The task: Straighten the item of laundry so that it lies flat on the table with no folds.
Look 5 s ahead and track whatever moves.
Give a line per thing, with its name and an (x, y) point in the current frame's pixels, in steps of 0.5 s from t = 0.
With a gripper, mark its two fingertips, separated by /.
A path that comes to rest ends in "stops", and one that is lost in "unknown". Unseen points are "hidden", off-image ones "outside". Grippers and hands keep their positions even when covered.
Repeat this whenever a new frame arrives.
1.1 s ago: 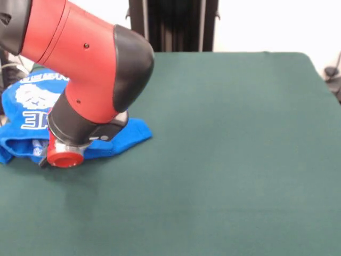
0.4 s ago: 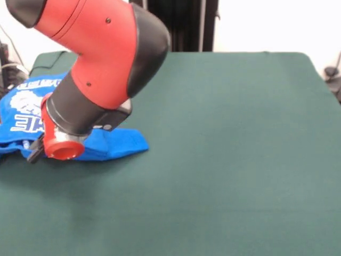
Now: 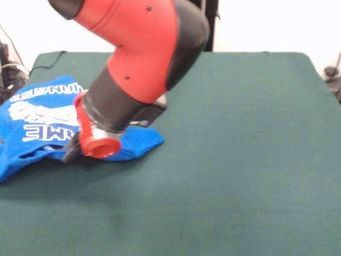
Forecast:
blue printed t-shirt: (59, 125) (76, 144) (115, 160) (136, 166) (131, 175) (118, 179) (121, 178) (125, 179) (130, 183) (136, 185) (164, 189)
gripper: (55, 157)/(55, 157) (119, 153)/(119, 153) (191, 155)/(191, 155) (224, 162)/(224, 162) (139, 193)/(139, 193) (83, 214)/(83, 214) (96, 218)/(96, 218) (122, 223)/(122, 223) (173, 234)/(173, 234) (211, 224)/(211, 224) (259, 205)/(259, 205)

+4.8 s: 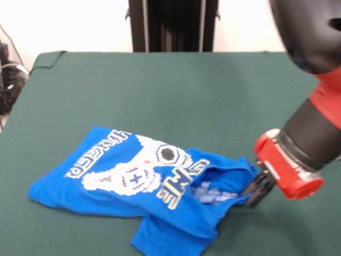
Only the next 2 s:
blue printed t-shirt: (148, 187) (188, 193) (198, 195) (212, 193) (211, 192)
gripper: (246, 201)/(246, 201) (288, 221)/(288, 221) (298, 216)/(298, 216) (307, 194)/(307, 194) (300, 179)/(300, 179)

